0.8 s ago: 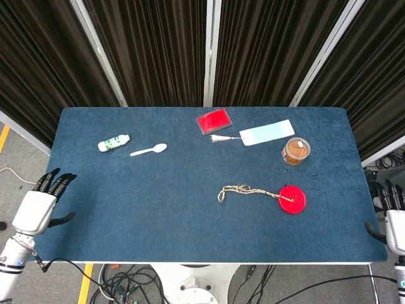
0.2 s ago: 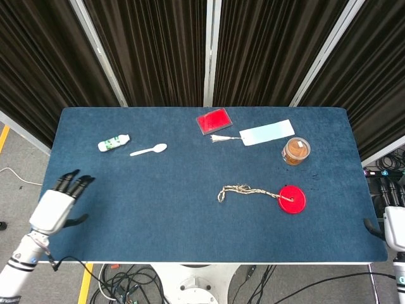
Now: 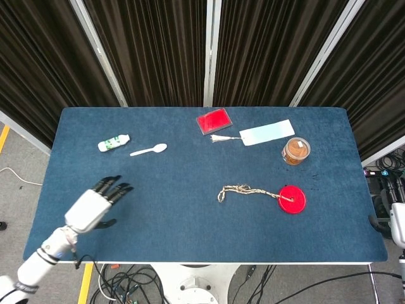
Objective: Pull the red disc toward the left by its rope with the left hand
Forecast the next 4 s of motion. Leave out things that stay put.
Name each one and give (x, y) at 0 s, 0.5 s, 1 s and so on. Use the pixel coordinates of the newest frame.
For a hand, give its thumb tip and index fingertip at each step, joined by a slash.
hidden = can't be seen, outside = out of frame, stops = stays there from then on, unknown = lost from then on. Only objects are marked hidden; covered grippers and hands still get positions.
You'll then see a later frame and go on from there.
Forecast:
red disc: (292, 199) (292, 199) (292, 199) (292, 199) (287, 199) (250, 195) (172, 187) (132, 185) (125, 186)
beige knotted rope: (248, 192) (248, 192) (249, 192) (249, 192) (243, 192) (201, 185) (122, 177) (83, 178) (95, 183)
left robot hand: (116, 220)/(133, 188) (173, 213)/(193, 194) (211, 208)/(231, 199) (216, 204)/(231, 197) (206, 198)/(215, 191) (165, 185)/(166, 179) (80, 176)/(83, 168) (41, 181)/(43, 171) (77, 185)/(82, 170)
right robot hand: (370, 216)/(387, 178) outside outside outside outside outside (369, 207)/(388, 171) (364, 207)/(382, 172) (362, 208)/(380, 172)

